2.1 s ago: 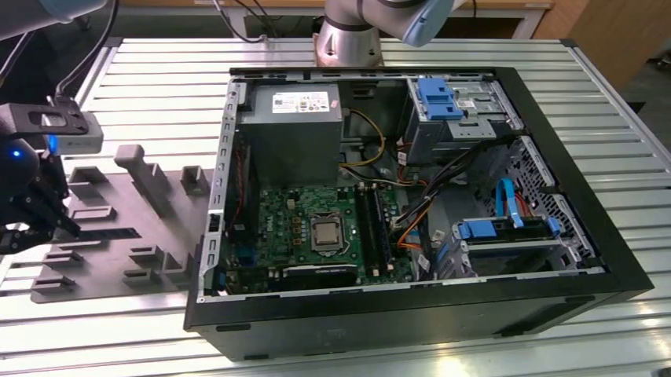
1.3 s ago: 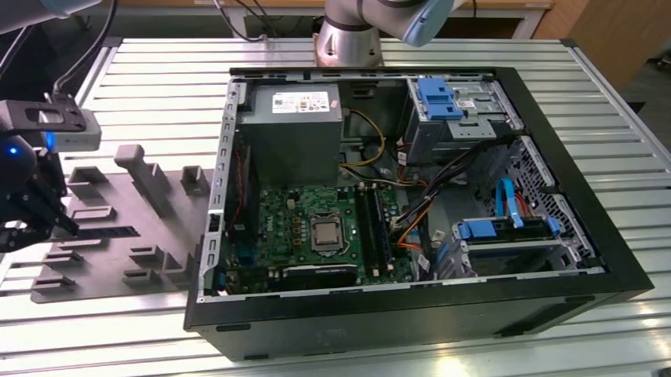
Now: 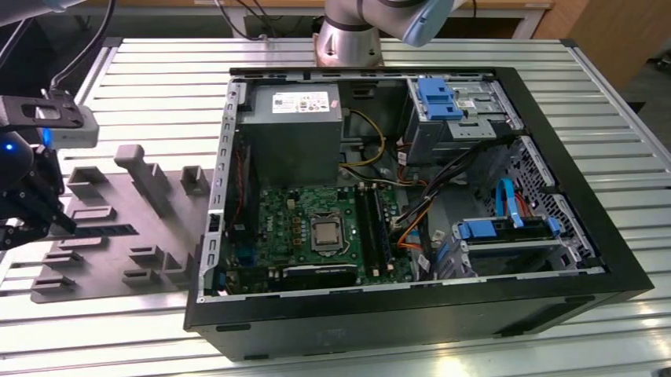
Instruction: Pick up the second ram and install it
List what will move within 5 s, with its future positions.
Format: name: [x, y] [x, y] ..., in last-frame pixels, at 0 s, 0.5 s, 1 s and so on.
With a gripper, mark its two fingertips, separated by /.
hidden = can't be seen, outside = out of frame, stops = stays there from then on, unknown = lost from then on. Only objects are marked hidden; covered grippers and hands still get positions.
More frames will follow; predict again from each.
RAM stick: [83, 231] [82, 231] [81, 230] [79, 228] [77, 227] [75, 225] [73, 224] [72, 223] [71, 221] stops
gripper: [65, 235]/[64, 236] [64, 234]/[63, 235] [62, 233]/[62, 234] [60, 231]/[60, 233] [58, 229]/[57, 231] [56, 227]/[55, 229] [54, 226]/[53, 227] [52, 225]/[52, 226] [51, 223]/[50, 225] stops

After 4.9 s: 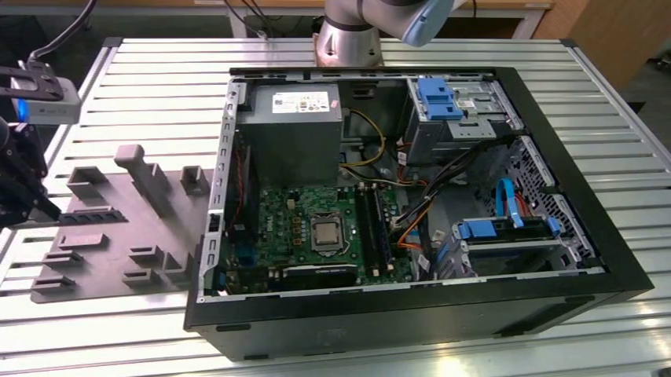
RAM stick: [68, 219] [67, 217] [65, 217] [64, 215] [62, 214] [60, 213] [59, 212] [57, 210] stops
gripper: [48, 221]/[47, 223] [46, 220]/[46, 221] [45, 218]/[44, 220] [43, 217]/[42, 218] [41, 215]/[40, 217] [39, 214]/[39, 216] [38, 213]/[37, 214] [36, 212]/[35, 213] stops

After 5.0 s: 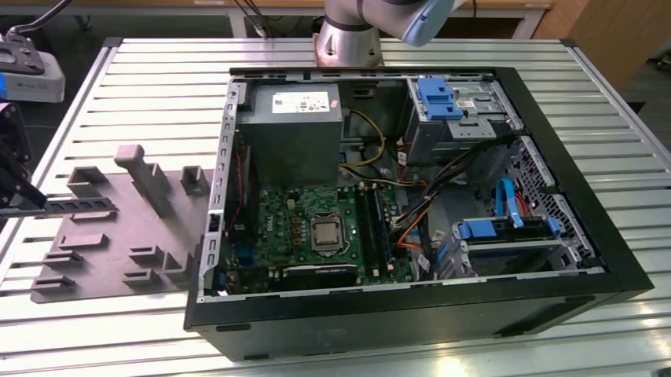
RAM stick: [53, 207] [51, 205] [49, 203] [47, 201] [45, 199] [43, 196] [41, 194] stops
gripper: [32, 209]/[32, 210] [31, 207]/[30, 209] [28, 206]/[28, 207] [26, 203]/[25, 204] [23, 200]/[22, 201] [21, 198]/[20, 199] [19, 196]/[19, 197] [18, 195]/[17, 196] stops

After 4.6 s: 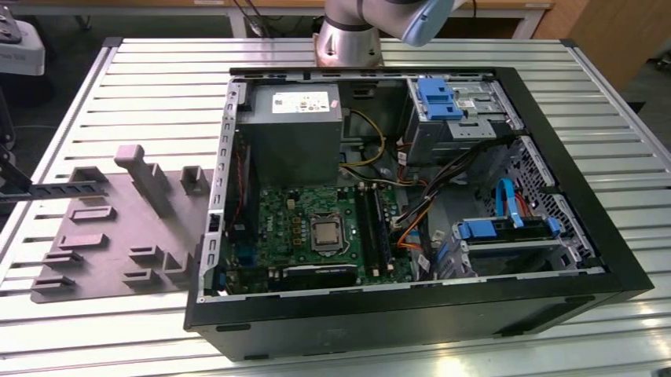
RAM stick: [39, 192] [38, 190] [37, 189] [36, 188] [34, 187] [33, 186] [31, 184] [29, 182] [27, 179] [24, 177] [22, 174]
gripper: [16, 193]/[15, 194] [15, 192]/[15, 193] [14, 191]/[14, 192] [14, 190]/[13, 191] [13, 189]/[12, 190] [11, 187]/[11, 188] [10, 185]/[9, 186] [8, 183]/[7, 184] [5, 181]/[4, 182] [2, 178]/[2, 179] outside

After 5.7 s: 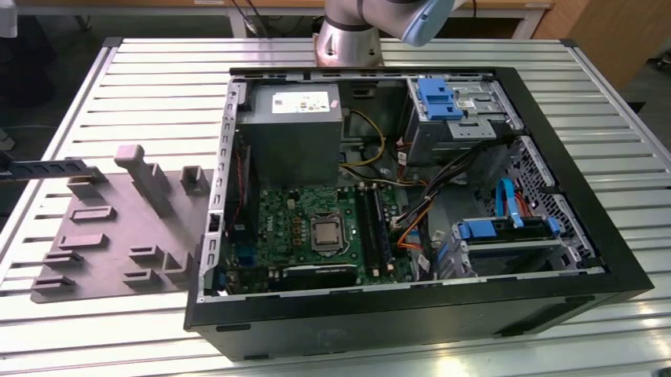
RAM stick: [19, 170] [16, 167] [13, 163] [10, 159] [8, 156] [6, 154] [6, 153] [9, 153] [15, 153] [22, 152] [29, 152]
gripper: outside outside outside outside outside outside outside outside outside outside [6, 152]/[5, 153]

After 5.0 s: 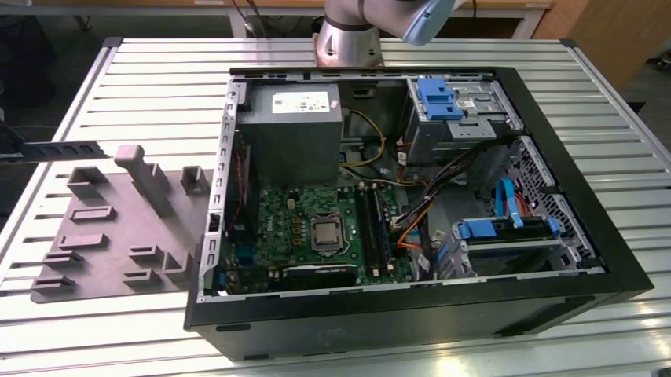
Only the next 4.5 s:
RAM stick: [29, 152] [39, 152] [48, 152] [57, 151] [66, 151] [75, 151] [84, 151] [92, 150] [99, 150] [107, 150]
gripper: [6, 152]/[5, 153] [15, 151]/[15, 153] [26, 151]/[25, 152] [36, 150]/[35, 152] [46, 150]/[45, 152] [56, 150]/[55, 151] [64, 149]/[63, 151] [71, 149]/[71, 151] [79, 149]/[79, 150] [88, 148]/[87, 150]

